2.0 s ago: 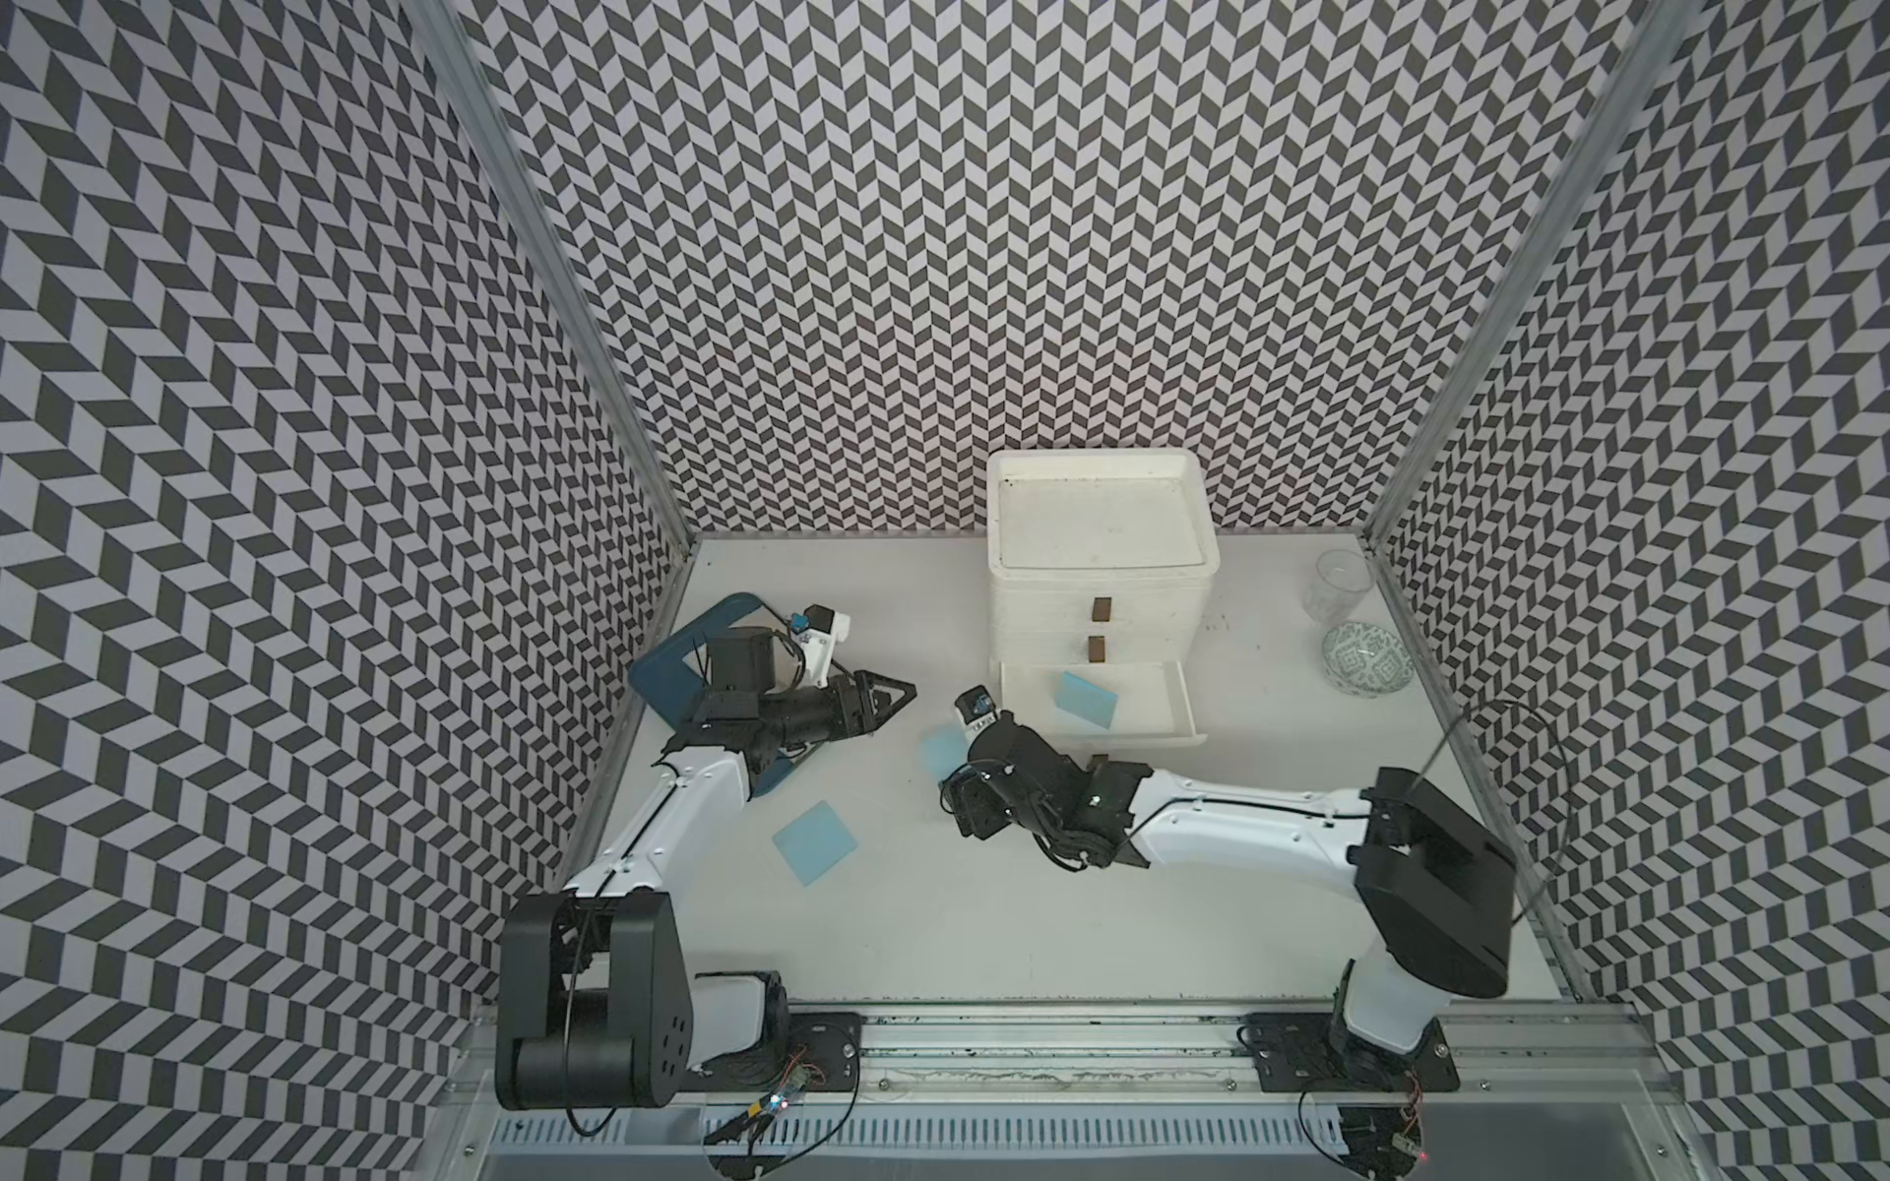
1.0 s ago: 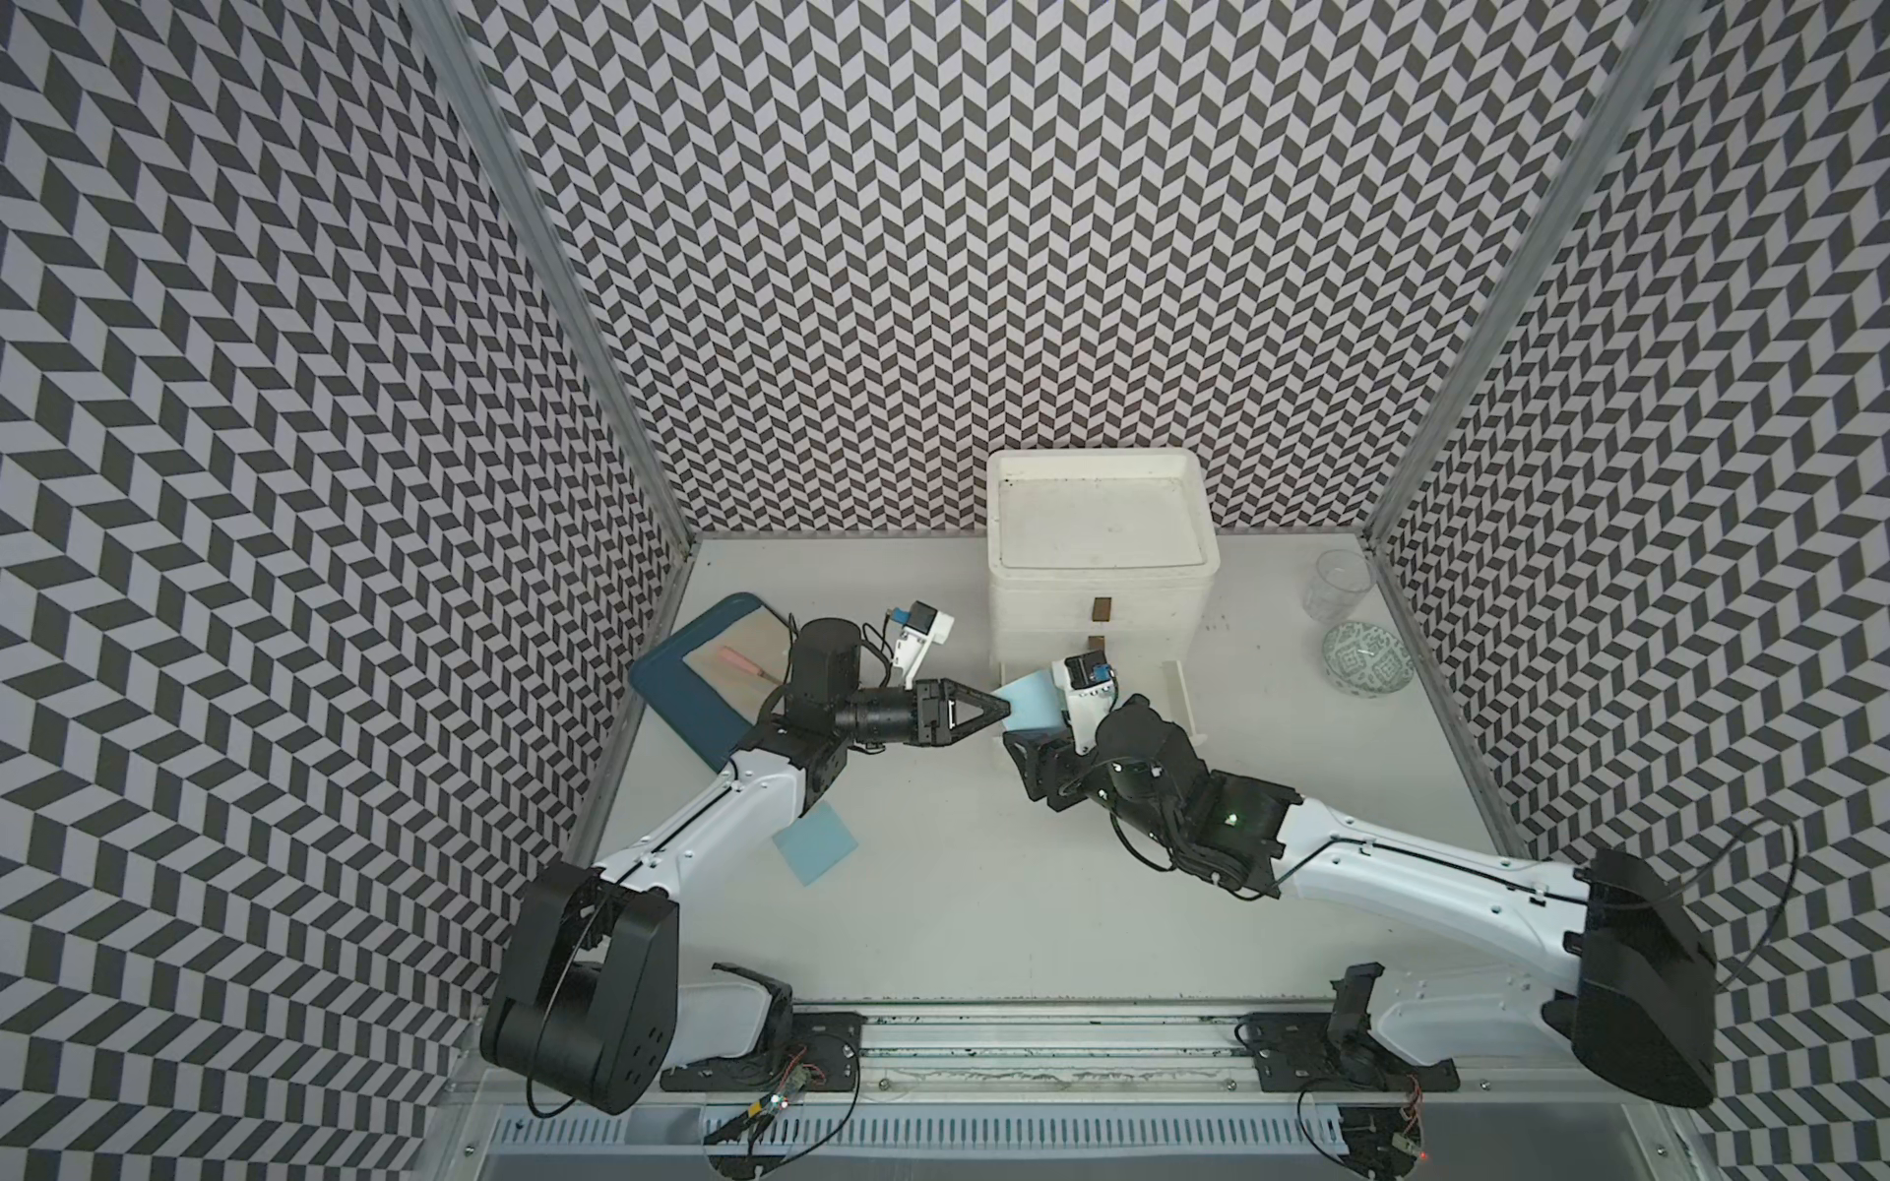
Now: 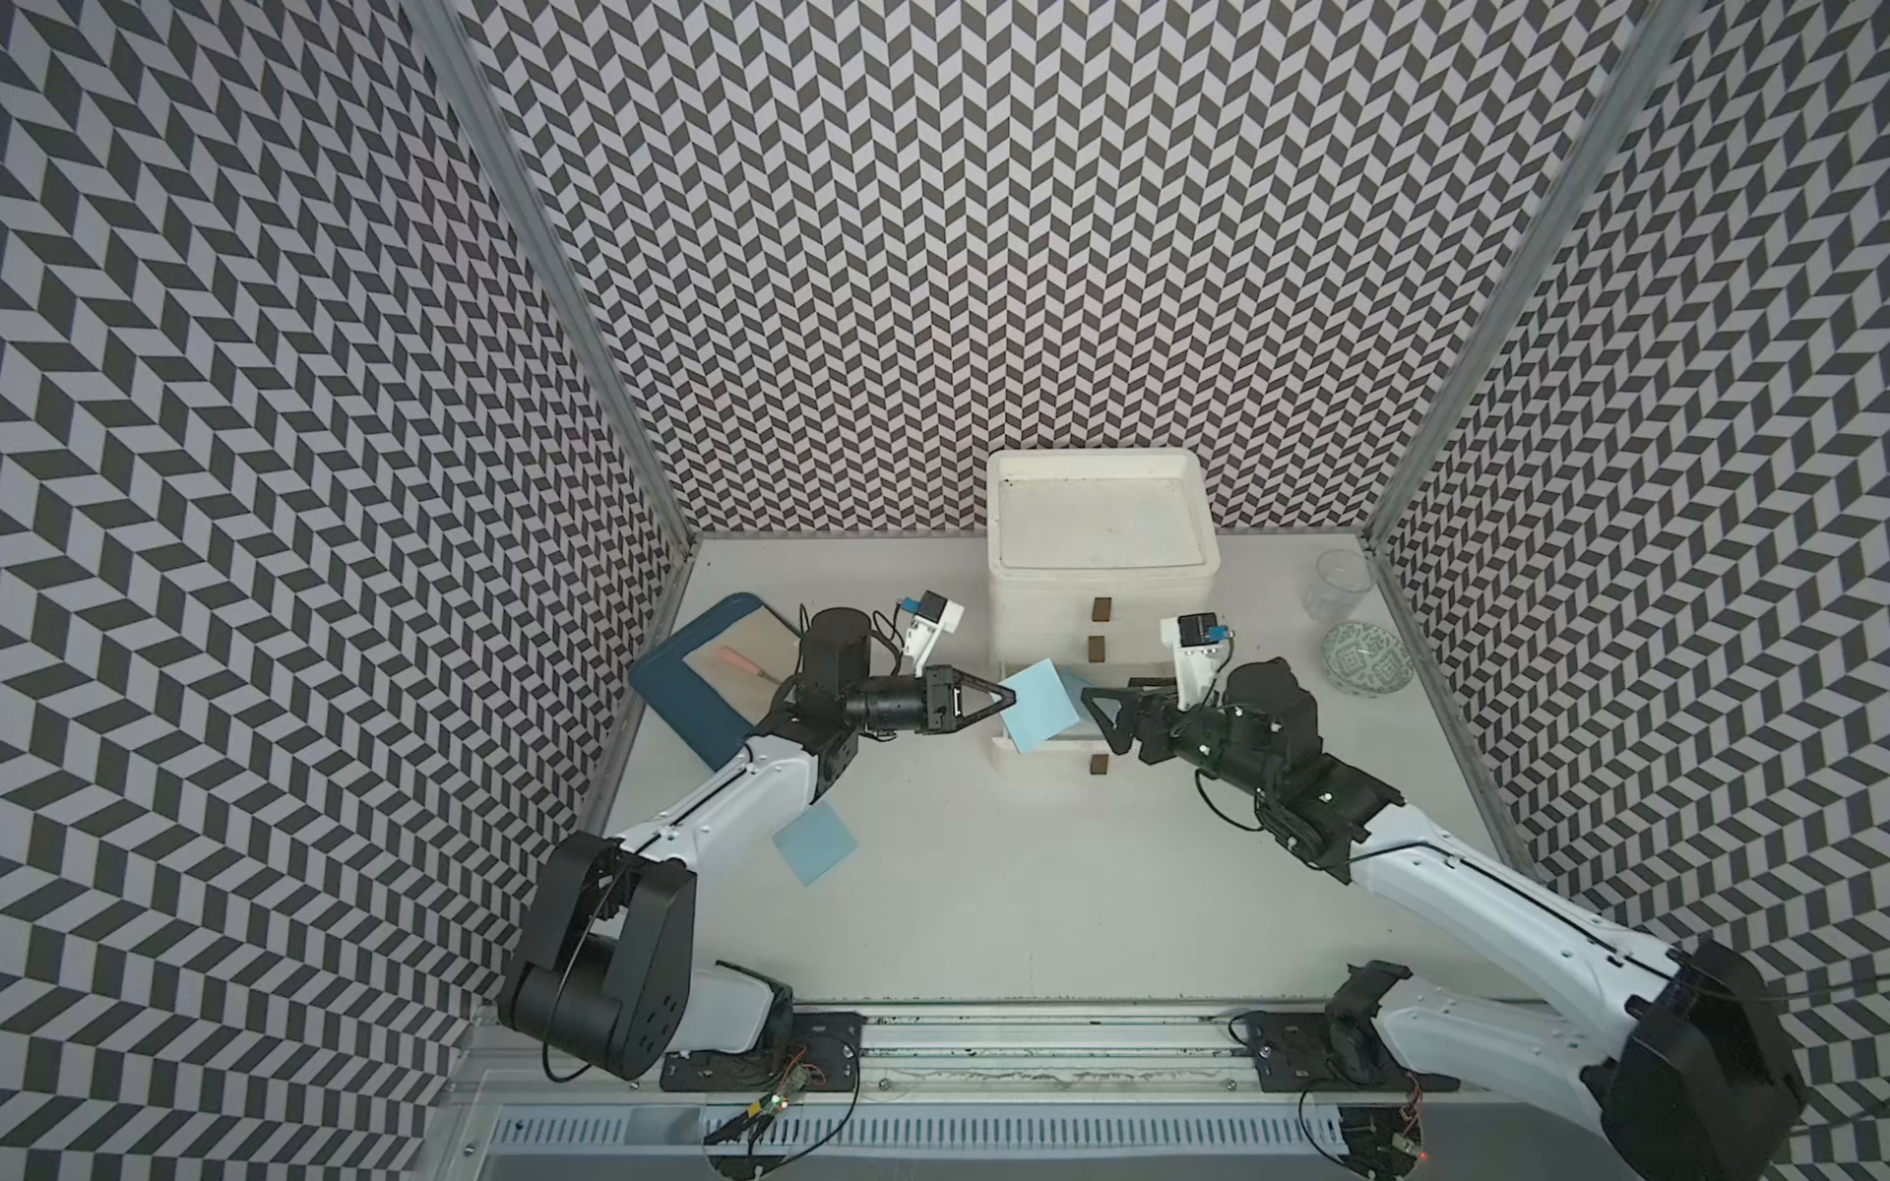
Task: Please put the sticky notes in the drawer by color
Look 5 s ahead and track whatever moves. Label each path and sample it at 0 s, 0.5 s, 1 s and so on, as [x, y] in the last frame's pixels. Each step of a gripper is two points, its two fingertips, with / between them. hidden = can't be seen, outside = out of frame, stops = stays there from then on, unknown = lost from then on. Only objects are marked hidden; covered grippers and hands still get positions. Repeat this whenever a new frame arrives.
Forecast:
blue sticky note pad: [1039, 703] [1053, 703] [1078, 688] [1104, 673] [1116, 669] [1113, 684] [1123, 702] stops
robot's left gripper: [1014, 699]/[1015, 699] [1022, 699]/[1023, 699] [1024, 707]/[1025, 706] [982, 691]/[996, 692] [970, 700]/[987, 701] [971, 703]/[987, 704] [971, 704]/[987, 706] [910, 705]/[937, 701] [838, 747]/[880, 730] [793, 796]/[856, 754] [773, 865]/[837, 819]
robot's right gripper: [1080, 696]/[1124, 686] [1046, 746]/[1065, 732] [1067, 728]/[1068, 726] [1106, 696]/[1110, 695] [1133, 682]/[1138, 682] [1134, 694]/[1139, 694] [1120, 703]/[1134, 702] [1141, 681]/[1176, 681] [1090, 787]/[1127, 772] [1099, 790]/[1137, 774] [1104, 782]/[1143, 768]

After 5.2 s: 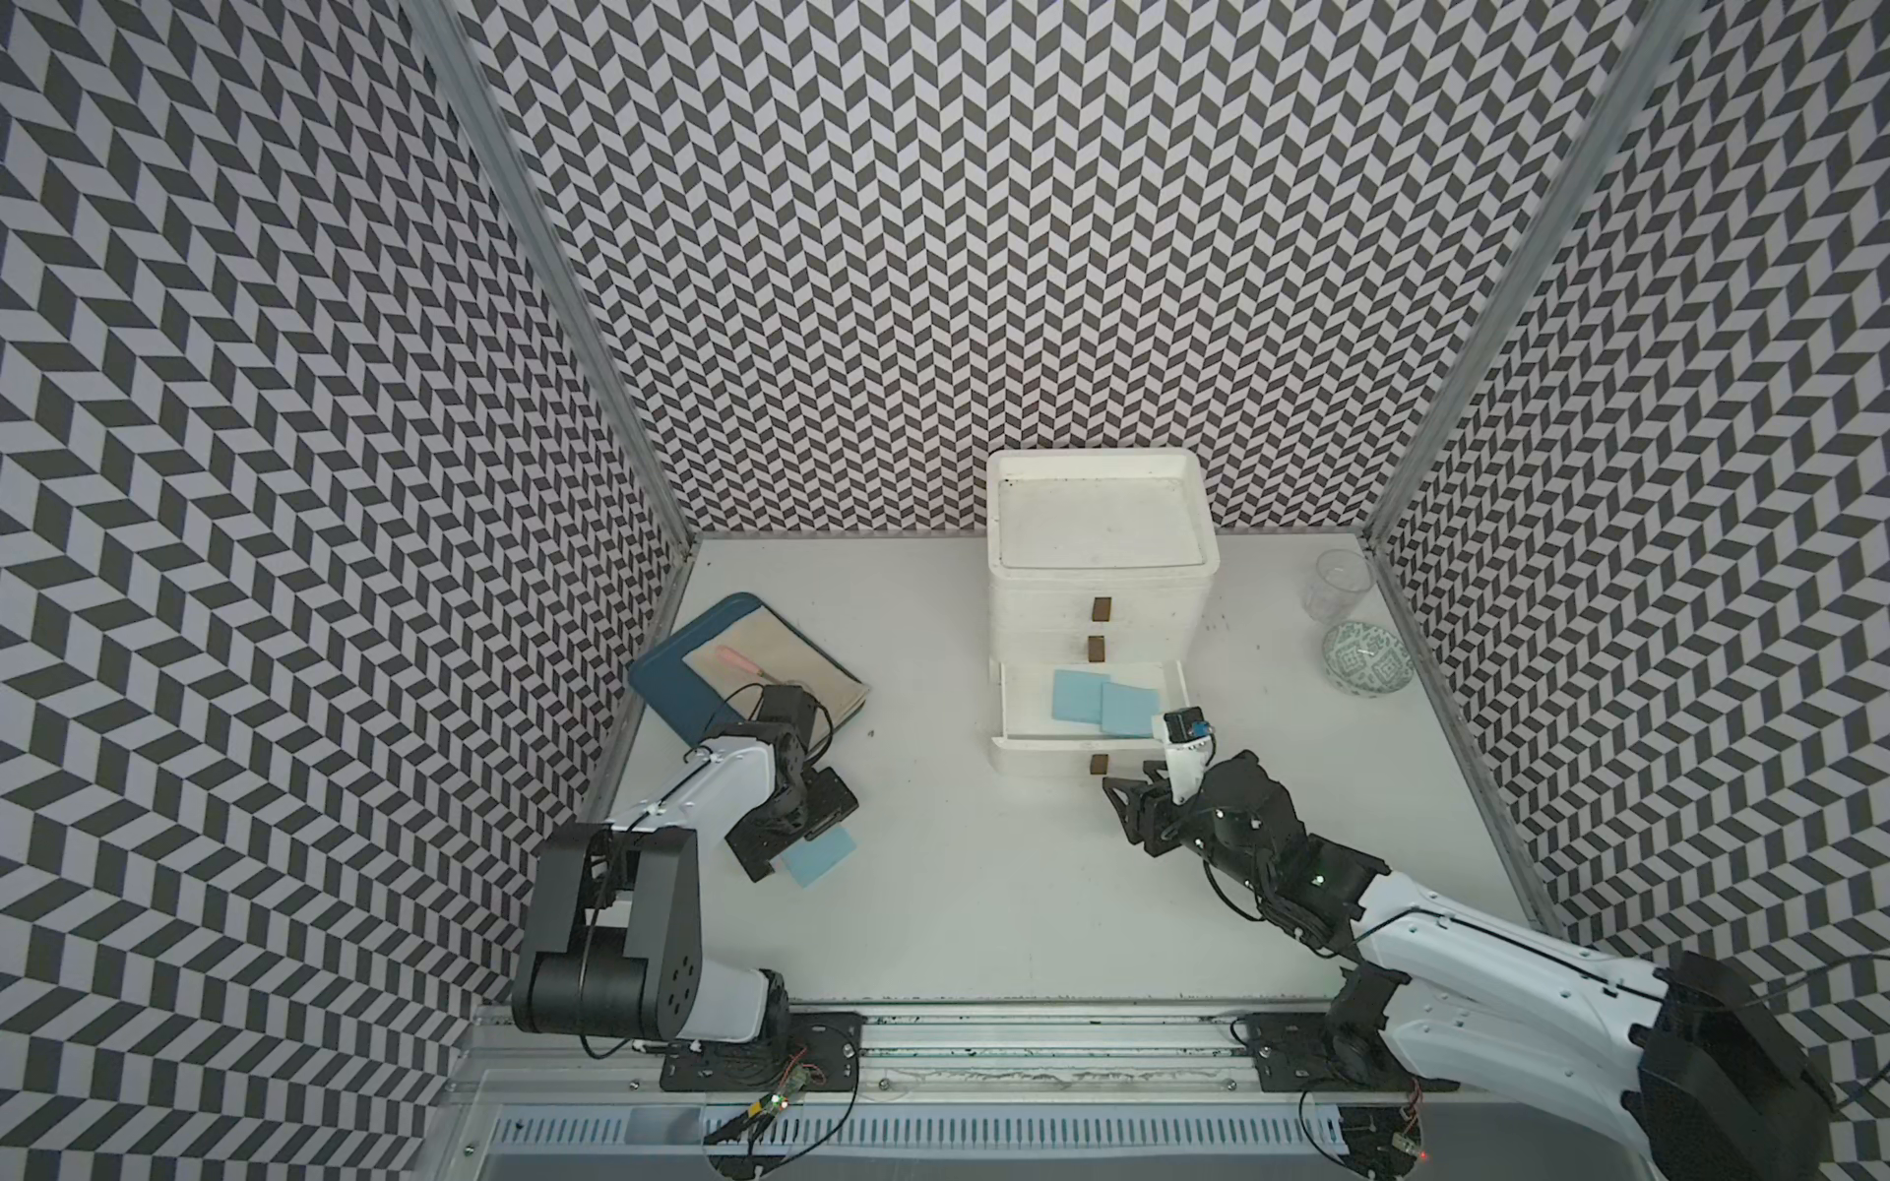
blue sticky note pad: [815, 841] [813, 845] [825, 808] [881, 726] [933, 707] [952, 709] [962, 711] [983, 704] [1039, 683] [1074, 671] [1079, 673]
robot's left gripper: [773, 868]/[837, 821] [781, 862]/[833, 824] [794, 823]/[841, 788] [840, 702]/[888, 670] [912, 696]/[960, 670] [927, 697]/[974, 673] [929, 706]/[978, 682] [941, 692]/[996, 669] [979, 655]/[1000, 654] [1019, 666]/[1029, 670] [1044, 669]/[1050, 673]
robot's right gripper: [1104, 782]/[1144, 767] [1106, 781]/[1146, 766] [1106, 784]/[1146, 769] [1029, 767]/[1056, 748] [964, 748]/[978, 741] [962, 728]/[974, 723] [976, 720]/[980, 718] [1018, 708]/[1020, 708] [1099, 683]/[1099, 683] [1110, 691]/[1109, 690] [1118, 695]/[1117, 695]

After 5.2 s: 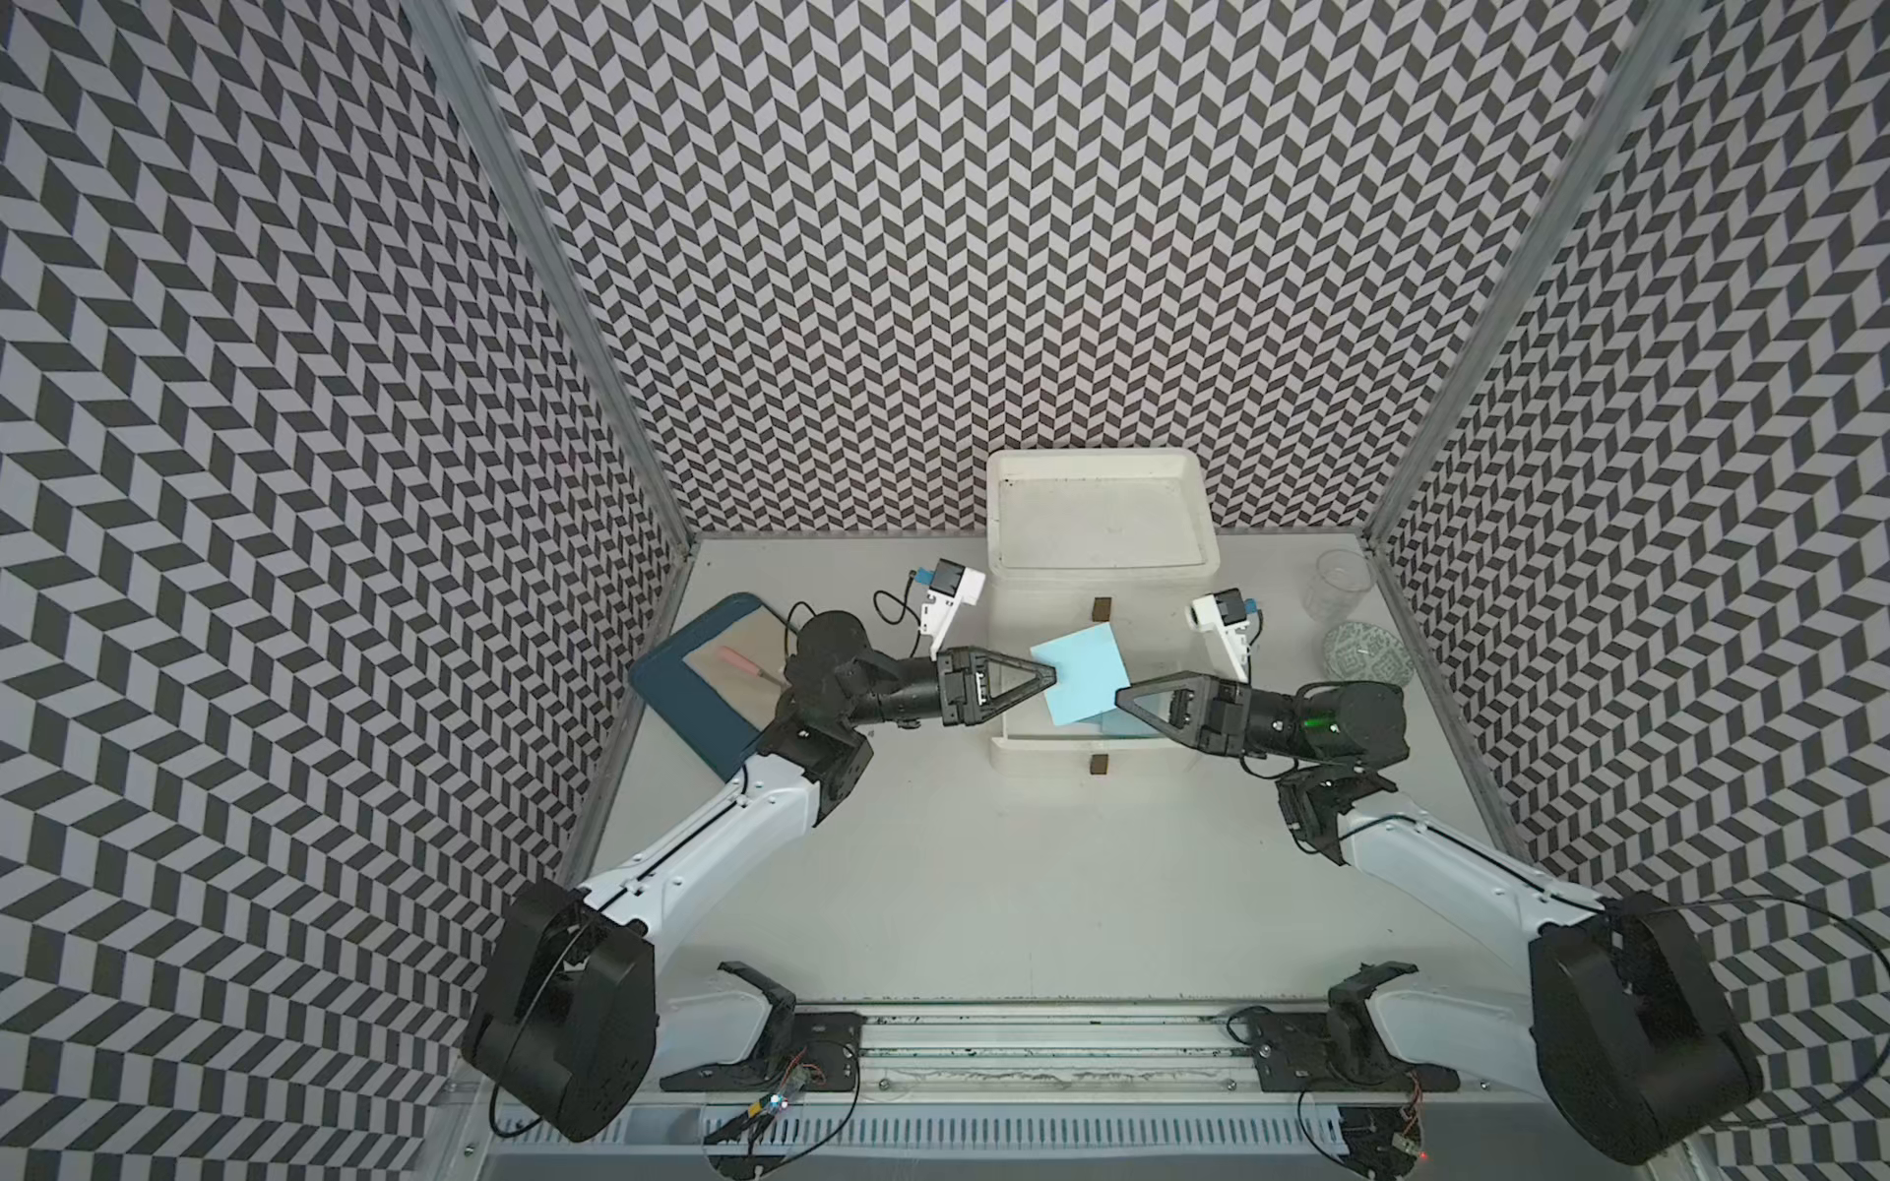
blue sticky note pad: [1081, 673] [1081, 673] [1083, 690] [1055, 701] [1038, 707] [1025, 712] [1029, 712] [1028, 709] [1028, 709] [1009, 730] [1006, 742]
white drawer with brown handle: [1096, 717] [1096, 717] [1096, 717] [1096, 717] [1096, 717] [1096, 717] [1096, 717] [1091, 715] [1090, 715] [1061, 738] [1057, 749]
robot's left gripper: [1050, 671]/[1055, 674] [1057, 678]/[1058, 679] [1064, 683]/[1065, 683] [1044, 712]/[1046, 711] [1024, 701]/[1027, 700] [1016, 709]/[1030, 707] [998, 649]/[1025, 648] [981, 574]/[1014, 572] [975, 528]/[1013, 526] [990, 538]/[1005, 538] [989, 552]/[1005, 552]
robot's right gripper: [1118, 695]/[1116, 694] [1114, 695]/[1112, 694] [1135, 682]/[1142, 678] [1126, 705]/[1136, 703] [1125, 720]/[1136, 717] [1125, 726]/[1136, 723] [1126, 740]/[1139, 738] [1093, 784]/[1114, 778] [1099, 778]/[1124, 773] [1091, 777]/[1117, 772] [1083, 790]/[1109, 784]

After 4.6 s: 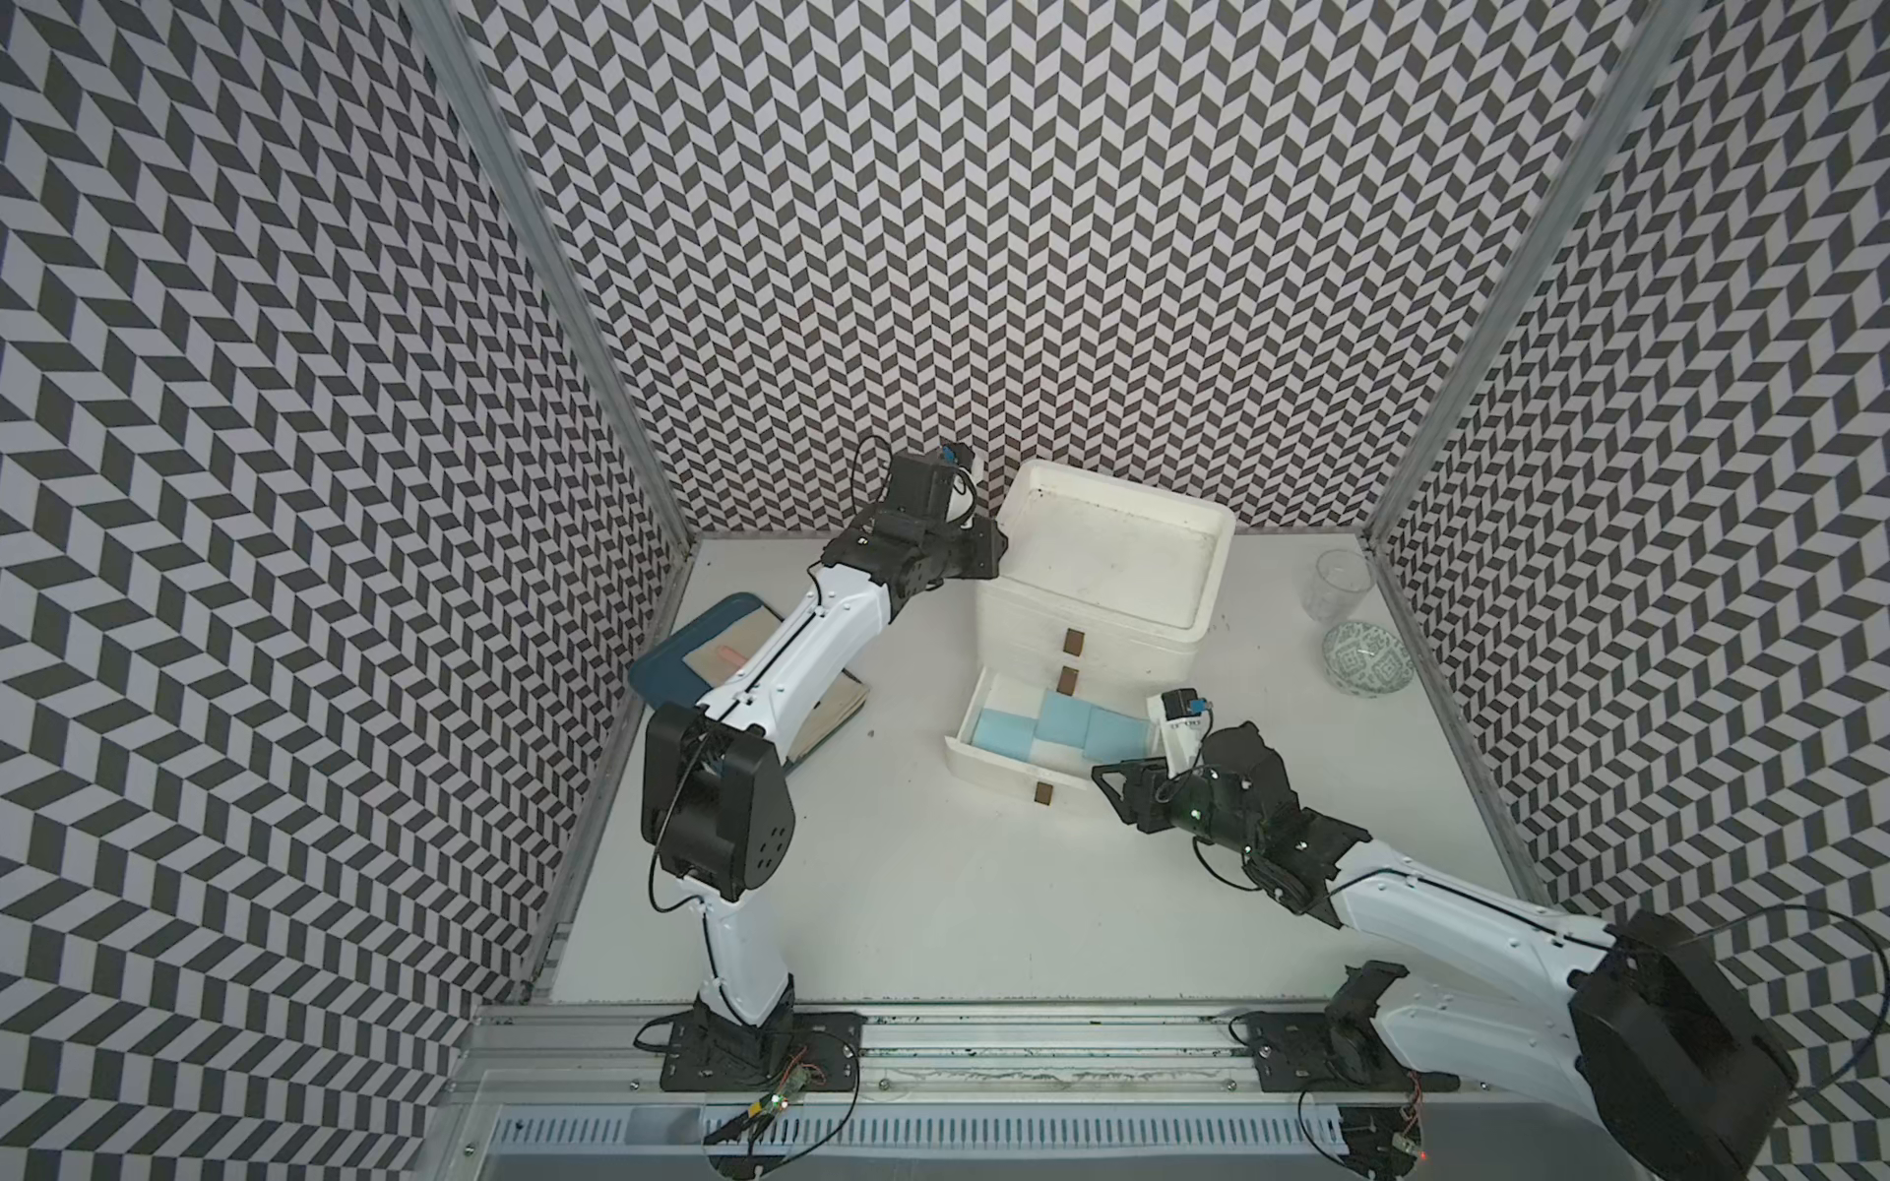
white drawer with brown handle: [1054, 744] [1058, 750] [1062, 753] [1060, 738] [1060, 706] [1067, 681] stops
robot's left gripper: [992, 544]/[1007, 544] [989, 552]/[1005, 552] [984, 559]/[999, 558] [955, 569]/[971, 566] [950, 572]/[968, 569] [966, 575]/[985, 571] [970, 578]/[991, 574] [973, 586]/[1004, 580] [946, 578]/[997, 572] [794, 641]/[863, 622] [724, 696]/[795, 665]
robot's right gripper: [1092, 773]/[1119, 769] [1071, 800]/[1096, 792] [1074, 832]/[1099, 829] [1086, 793]/[1111, 793] [1066, 775]/[1089, 775] [1056, 719]/[1078, 720] [1064, 717]/[1087, 719] [1075, 715]/[1099, 716] [1104, 705]/[1132, 706] [1184, 618]/[1251, 630] [1333, 634]/[1415, 669]

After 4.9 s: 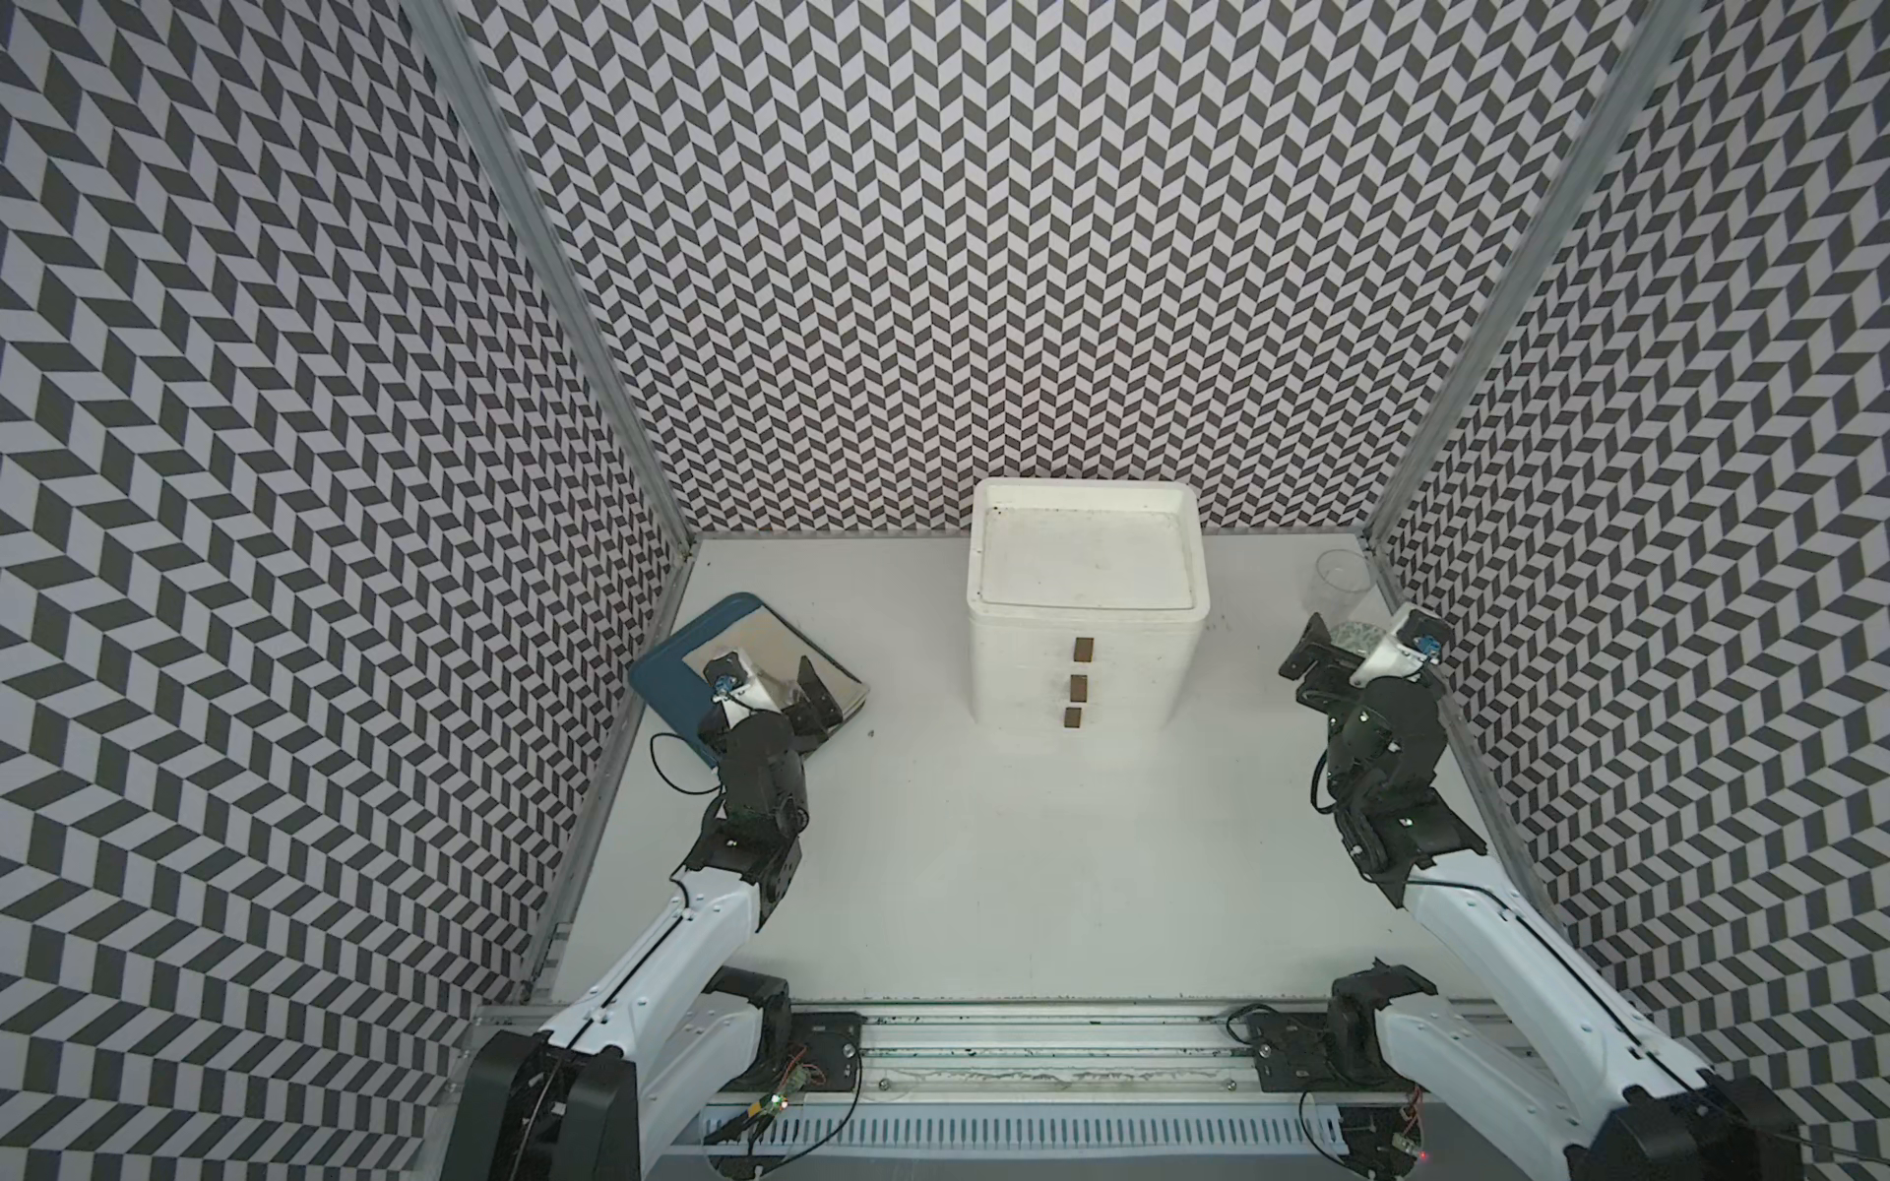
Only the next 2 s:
robot's left gripper: [732, 691]/[803, 662] [718, 721]/[789, 699] [755, 682]/[825, 679] stops
robot's right gripper: [1316, 617]/[1399, 651] [1294, 699]/[1372, 723] [1271, 672]/[1348, 687] stops

